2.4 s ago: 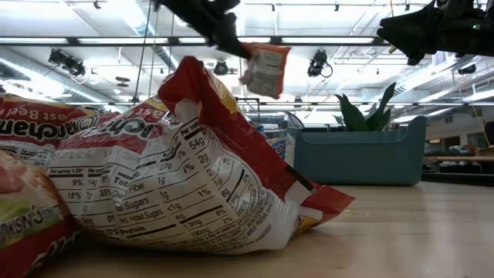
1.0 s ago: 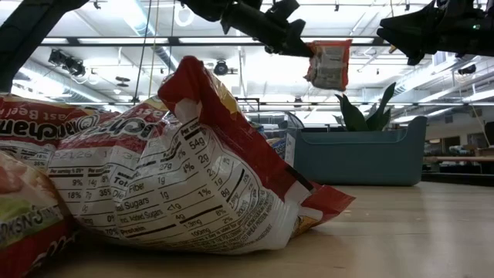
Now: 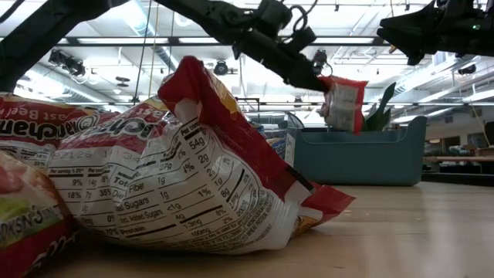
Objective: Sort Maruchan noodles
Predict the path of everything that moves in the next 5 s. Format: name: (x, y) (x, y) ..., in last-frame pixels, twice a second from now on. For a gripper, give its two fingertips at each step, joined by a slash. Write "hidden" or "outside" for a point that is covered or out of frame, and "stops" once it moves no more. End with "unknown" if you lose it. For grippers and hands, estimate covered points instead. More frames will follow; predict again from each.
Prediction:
orange and white noodle packet: (343, 104) (340, 125) hidden hidden hidden hidden hidden hidden hidden hidden hidden
robot's left gripper: (327, 87)/(327, 87) (324, 113)/(325, 114) (295, 106)/(296, 108) (236, 74)/(233, 70) (154, 79)/(141, 77) (97, 103)/(92, 101) (130, 161)/(136, 161) (124, 176)/(130, 175) (115, 180)/(118, 179) (125, 137)/(125, 137) (208, 20)/(208, 20)

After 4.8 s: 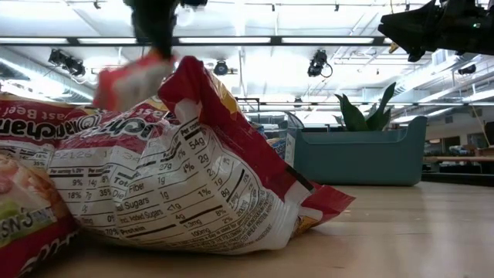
orange and white noodle packet: (134, 86) (245, 41) (264, 62) (284, 82) (303, 103) (314, 123) (324, 143) (328, 151) stops
robot's left gripper: (170, 57)/(170, 57) outside (308, 39)/(308, 39) (325, 86)/(326, 86) (315, 73)/(315, 73) (320, 113)/(320, 113) (305, 112)/(308, 112) (279, 96)/(278, 94) (252, 52)/(243, 43) (166, 69)/(149, 63) (72, 34)/(51, 26)

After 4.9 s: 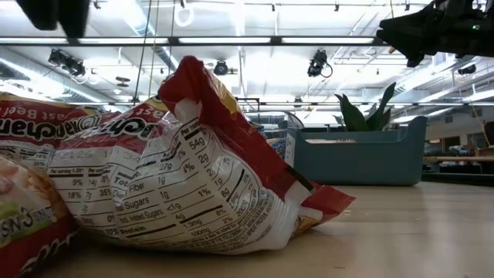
red and yellow noodle packet: hidden hidden hidden hidden hidden hidden hidden (93, 86) (122, 94) (137, 113) hidden
red roast beef noodle packet: (45, 148) (45, 148) (45, 148) (45, 148) (45, 148) (45, 148) (41, 152) (33, 158) stops
robot's left gripper: (76, 42)/(50, 33) (48, 38)/(45, 37) (6, 98)/(8, 96) outside outside outside outside (89, 58)/(89, 57) (135, 71)/(136, 71) (157, 83)/(157, 83) (150, 114)/(150, 114)

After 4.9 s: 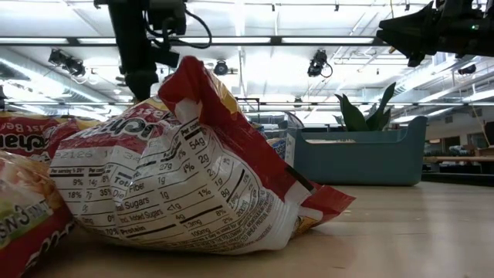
robot's left gripper: (149, 109)/(149, 109) (164, 127)/(164, 127) (174, 132)/(175, 135) (157, 141)/(163, 143) (153, 147)/(158, 149) (127, 141)/(130, 145) (123, 132)/(124, 136) (86, 95)/(90, 84) outside outside outside

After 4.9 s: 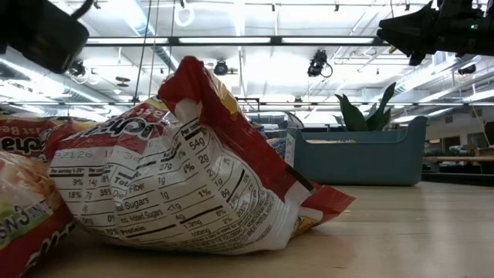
red roast beef noodle packet: (28, 162) (30, 165) (45, 146) hidden hidden hidden hidden hidden hidden hidden hidden
robot's left gripper: outside outside (20, 125)/(20, 124) (92, 91)/(93, 91) (159, 81)/(160, 81) (162, 121)/(162, 121) (128, 135)/(128, 135) (138, 108)/(142, 113) (150, 145)/(155, 149) (160, 129)/(164, 132) (163, 130)/(167, 135)

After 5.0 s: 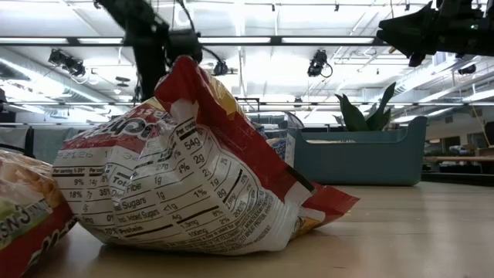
red and yellow noodle packet with soup picture: (11, 212) (11, 212) (11, 212) (11, 212) (11, 212) (14, 213) (15, 213) (17, 214) (40, 174) (70, 122) (99, 71)
robot's left gripper: (163, 130)/(167, 135) (161, 139)/(166, 143) (157, 107)/(159, 99) (53, 84)/(52, 67) outside outside outside outside outside (39, 52)/(39, 52) (98, 45)/(98, 45)

